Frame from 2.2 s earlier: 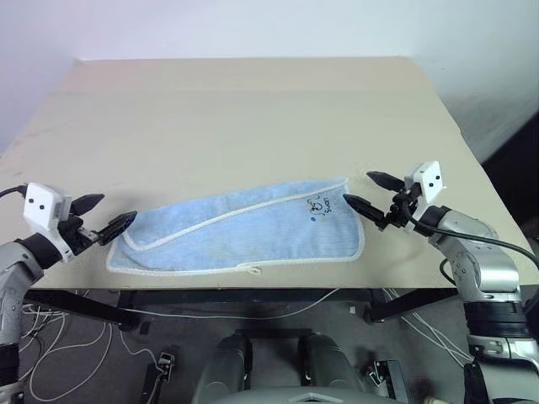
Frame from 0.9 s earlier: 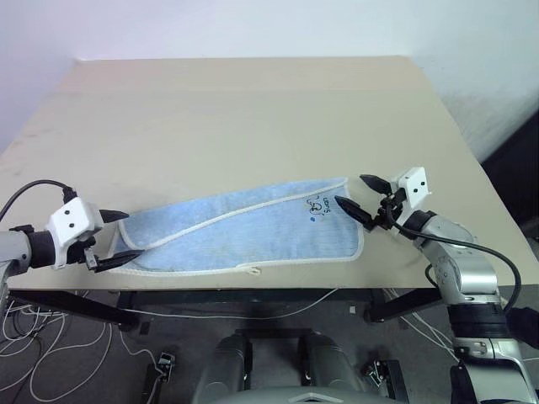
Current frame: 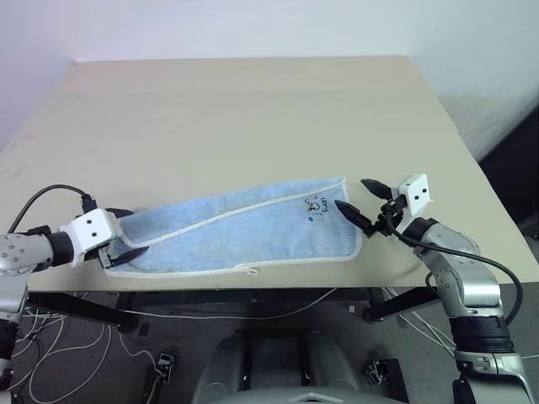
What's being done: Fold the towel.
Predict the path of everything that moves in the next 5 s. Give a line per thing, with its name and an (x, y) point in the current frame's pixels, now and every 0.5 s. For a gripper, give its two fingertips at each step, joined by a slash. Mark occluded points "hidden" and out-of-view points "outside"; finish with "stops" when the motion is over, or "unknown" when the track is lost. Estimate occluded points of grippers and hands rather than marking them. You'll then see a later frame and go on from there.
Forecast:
light blue towel: (245, 231) (245, 231) (245, 231) (244, 231) (243, 231) (243, 231) (243, 231) (235, 215) (249, 178) (262, 163) (263, 208)
left gripper: (134, 212)/(149, 247) (126, 212)/(139, 249) (130, 215)/(136, 240) (128, 220)/(128, 224) (122, 208)/(124, 213) (128, 210)/(130, 214) (128, 206)/(130, 210) (120, 164)/(122, 167) (125, 163)/(128, 166) (132, 180)/(134, 183) (137, 224)/(140, 228)
right gripper: (360, 180)/(334, 199) (360, 178)/(334, 199) (360, 178)/(334, 199) (359, 173)/(333, 196) (353, 162)/(332, 192) (342, 164)/(333, 191) (337, 180)/(337, 184) (349, 158)/(349, 162) (376, 147)/(376, 150) (397, 160)/(396, 164) (394, 216)/(393, 221)

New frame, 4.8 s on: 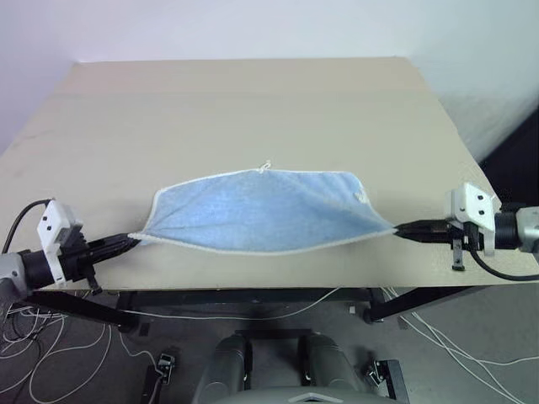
light blue towel: (264, 211) (260, 203) (261, 199) (260, 199) (259, 199) (259, 199) (259, 199) (259, 199) (263, 199) (282, 200) (279, 201)
left gripper: (138, 235)/(141, 239) (136, 208)/(139, 212) (148, 193)/(150, 196) (143, 186)/(159, 196) (117, 180)/(149, 194) (141, 170)/(170, 191) (206, 194)/(227, 222) (214, 199)/(234, 228) (217, 199)/(237, 228) (219, 201)/(239, 230) (222, 204)/(243, 233)
right gripper: (394, 227)/(393, 232) (393, 200)/(392, 204) (376, 176)/(375, 180) (371, 164)/(365, 181) (395, 136)/(375, 169) (355, 209)/(349, 201) (361, 223)/(349, 202) (360, 219)/(355, 194) (367, 210)/(365, 202) (369, 207)/(367, 203) (333, 204)/(331, 204)

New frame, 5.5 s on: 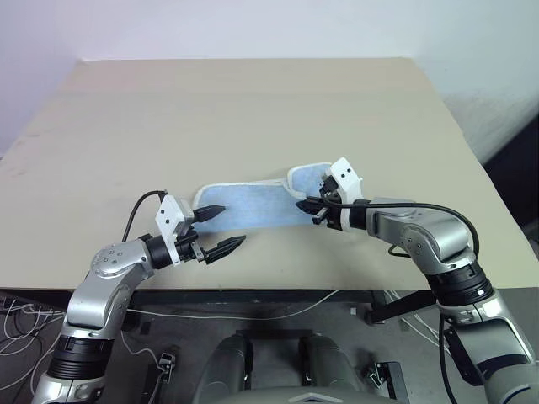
light blue towel: (277, 201) (276, 201) (275, 201) (275, 201) (276, 201) (277, 201) (263, 200) (234, 194) (239, 198) (243, 201) (243, 201)
left gripper: (226, 207)/(246, 236) (217, 202)/(240, 222) (207, 195)/(232, 205) (202, 212)/(221, 210) (204, 221)/(210, 213) (202, 215)/(204, 211) (178, 202)/(179, 198) (156, 162)/(158, 159) (231, 188)/(234, 189) (267, 206)/(274, 211) (237, 187)/(254, 197)
right gripper: (297, 202)/(296, 205) (300, 191)/(299, 194) (305, 175)/(303, 178) (300, 187)/(298, 189) (307, 170)/(305, 173) (309, 177)/(307, 180) (312, 180)/(310, 183) (319, 177)/(317, 179) (326, 175)/(324, 178) (330, 176)/(328, 178) (314, 171)/(313, 174)

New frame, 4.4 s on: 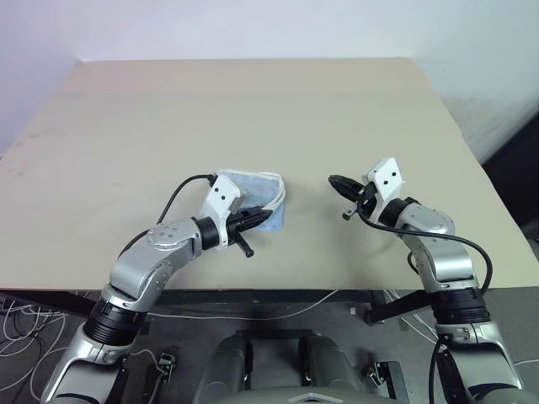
light blue towel: (243, 200) (243, 201) (243, 201) (243, 201) (243, 201) (237, 203) (232, 204) (261, 191) (368, 145) (384, 159) (400, 174)
left gripper: (270, 210)/(273, 211) (248, 192)/(265, 204) (205, 172)/(217, 177) (192, 178)/(200, 181) (179, 183)/(183, 185) (180, 188)/(183, 189) (184, 191)/(186, 193) (195, 191)/(197, 193) (213, 190)/(216, 192) (218, 189)/(221, 190) (223, 187)/(225, 189)
right gripper: (330, 176)/(328, 178) (322, 174)/(320, 176) (292, 167)/(289, 170) (290, 182)/(282, 187) (288, 197)/(274, 204) (269, 203)/(260, 203) (251, 205)/(247, 202) (278, 190)/(276, 188) (387, 142)/(389, 138) (420, 151)/(445, 144) (453, 161)/(501, 150)

